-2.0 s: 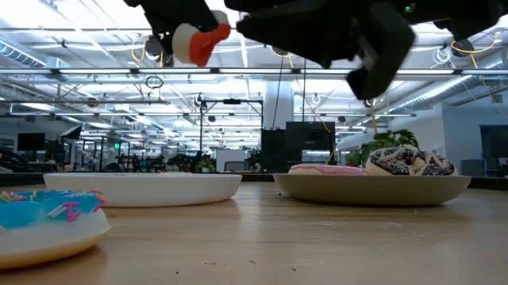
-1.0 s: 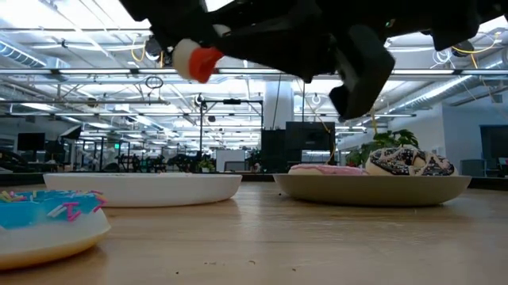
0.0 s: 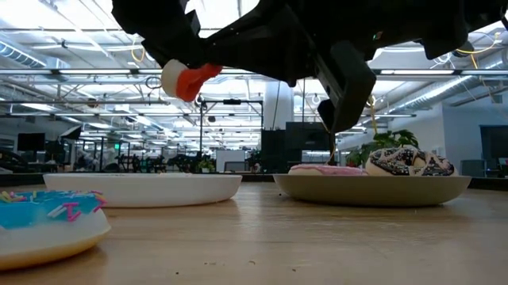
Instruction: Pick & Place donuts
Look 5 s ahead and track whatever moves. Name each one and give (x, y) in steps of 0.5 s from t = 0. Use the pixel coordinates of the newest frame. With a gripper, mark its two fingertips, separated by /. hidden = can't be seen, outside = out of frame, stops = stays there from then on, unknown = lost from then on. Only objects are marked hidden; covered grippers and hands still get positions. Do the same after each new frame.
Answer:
small red-frosted donut: (192, 76) (202, 103) (220, 104) (247, 51) (231, 90) (199, 128) (203, 157) (203, 182) (206, 185) stops
robot's left gripper: (221, 64)/(219, 59) (238, 53)/(227, 10) (181, 77)/(160, 43) (149, 67)/(129, 50) (135, 57)/(108, 41) (119, 45)/(78, 31) (106, 27)/(69, 17) (106, 26)/(69, 15) (104, 27)/(67, 15) (135, 33)/(115, 28) outside
robot's right gripper: (198, 79)/(197, 78) (201, 90)/(201, 90) (216, 88)/(216, 88) (246, 29)/(246, 29) (225, 91)/(225, 91) (191, 128)/(191, 128) (204, 159)/(204, 159) (200, 183)/(200, 183) (192, 163)/(201, 181) (229, 66)/(227, 83) (322, 11)/(322, 11)

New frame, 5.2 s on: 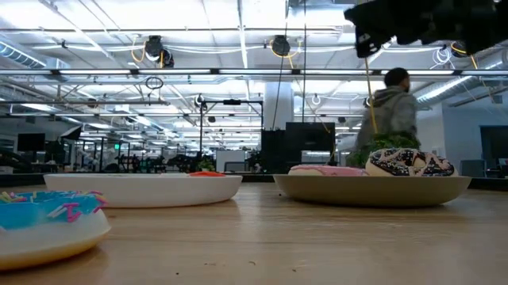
blue-frosted sprinkled donut: (27, 228) (27, 228) (27, 228) (27, 228) (27, 228) (27, 228) (29, 229) (32, 230) (34, 218) (68, 98) (99, 92)
robot's left gripper: outside outside (168, 18)/(168, 18) outside (52, 49)/outside (29, 153)/outside (45, 155)/outside (46, 227)/outside (3, 277)/outside (39, 183)/(24, 187) (150, 70)/(146, 70)
robot's right gripper: (347, 18)/(347, 18) (377, 35)/(377, 35) (378, 38)/(378, 38) (379, 35)/(379, 35) (382, 33)/(382, 33) (384, 25)/(384, 25) stops

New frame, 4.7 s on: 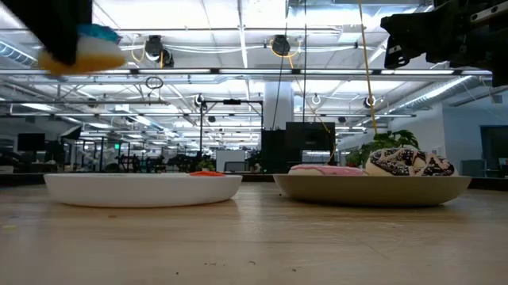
blue-frosted sprinkled donut: (82, 50) (110, 121) (133, 178) (134, 183) (134, 185) (137, 173) (142, 169) (144, 182) (148, 188) stops
robot's left gripper: (91, 67)/(90, 67) (135, 143)/(134, 143) (138, 183)/(137, 184) (141, 184)/(139, 185) (139, 191)/(122, 196) (146, 173)/(124, 179) (138, 168)/(124, 172) (142, 167)/(117, 174) (139, 162)/(99, 173) outside outside
robot's right gripper: (384, 24)/(384, 24) (384, 24)/(384, 24) (384, 24)/(384, 24) (384, 24)/(384, 24) (384, 25)/(384, 25) (384, 24)/(384, 24) (384, 25)/(384, 25) (384, 24)/(384, 24) (384, 25)/(384, 25) (384, 25)/(384, 25) (370, 30)/(370, 30)

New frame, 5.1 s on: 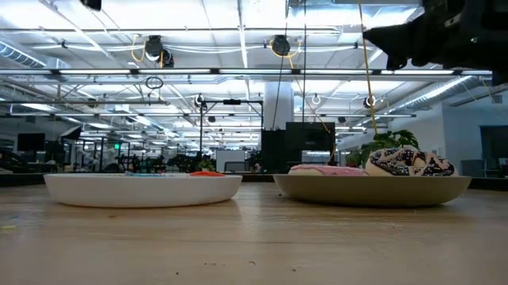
robot's left gripper: outside (111, 4)/(111, 4) (125, 63)/(125, 63) (133, 77)/(132, 77) stops
robot's right gripper: (367, 36)/(367, 36) (382, 44)/(382, 44) (385, 59)/(385, 59) (379, 70)/(379, 70) stops

